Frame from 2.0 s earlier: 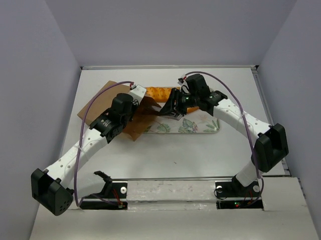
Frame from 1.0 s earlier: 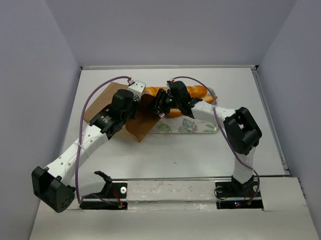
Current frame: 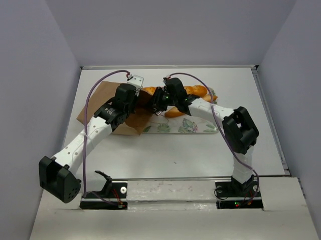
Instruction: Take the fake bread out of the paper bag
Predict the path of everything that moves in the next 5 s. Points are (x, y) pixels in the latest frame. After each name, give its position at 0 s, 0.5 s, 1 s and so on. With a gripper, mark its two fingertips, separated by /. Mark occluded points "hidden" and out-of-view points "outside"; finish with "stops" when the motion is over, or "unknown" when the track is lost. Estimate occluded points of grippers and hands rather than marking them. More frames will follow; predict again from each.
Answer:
brown paper bag: (115, 109) (109, 106) (101, 105) (97, 104) (97, 104) (98, 104) (102, 104) (109, 103) (108, 112) (109, 111) (109, 106)
smooth orange bread loaf: hidden hidden (142, 85) (164, 81) (158, 109) (153, 110) (153, 109) (153, 109) (153, 109) (153, 109) hidden
small orange bread piece: hidden (121, 116) hidden hidden hidden hidden hidden (115, 119) (111, 127) (113, 128) (116, 123)
metal tongs: (143, 104) (156, 97) (173, 90) (193, 87) (185, 107) (179, 106) (185, 98) (154, 103) (143, 115) (137, 118) (138, 128)
robot's left gripper: (128, 102)/(128, 102) (117, 94)/(117, 94) (108, 91)/(108, 91) (104, 93)/(104, 93) (104, 93)/(104, 93) (105, 92)/(105, 92) (107, 91)/(107, 91) (111, 92)/(111, 92) (113, 104)/(113, 104) (114, 103)/(114, 103) (119, 101)/(119, 101)
robot's right gripper: (144, 107)/(147, 108) (154, 100)/(157, 101) (173, 92)/(176, 93) (192, 90)/(196, 92) (184, 110)/(187, 111) (178, 109)/(184, 112) (184, 101)/(191, 104) (157, 104)/(163, 104) (143, 116)/(149, 116) (139, 119)/(144, 120) (140, 130)/(145, 129)

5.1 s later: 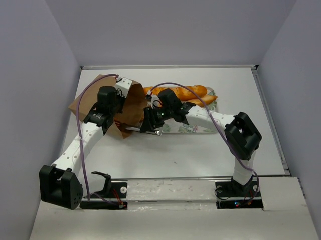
brown paper bag: (109, 105) (108, 102) (106, 103) (106, 105) (107, 106) (108, 107) (107, 107) (111, 102) (116, 94) (115, 88) (111, 88)
small orange bread piece: (117, 122) (115, 122) (114, 124) (114, 125) (115, 125) (116, 124) (117, 122) (120, 115) hidden hidden hidden
metal tongs: (138, 130) (135, 128) (133, 126) (136, 126) (141, 128) (142, 126) (145, 122) (173, 96) (212, 87) (232, 105) (232, 109)
robot's left gripper: (120, 100)/(120, 100) (121, 97)/(121, 97) (121, 100)/(121, 100) (118, 104)/(118, 104) (118, 104)/(118, 104) (119, 104)/(119, 104) (118, 105)/(118, 105) (110, 93)/(110, 93) (109, 76)/(109, 76) (102, 82)/(102, 82) (93, 83)/(99, 82)
robot's right gripper: (140, 132)/(144, 131) (135, 132)/(140, 131) (134, 127)/(139, 127) (133, 124)/(138, 124) (134, 124)/(137, 124) (136, 119)/(138, 119) (136, 118)/(138, 117) (167, 87)/(169, 87) (232, 78)/(235, 78) (235, 109)/(237, 108) (231, 112)/(235, 111)

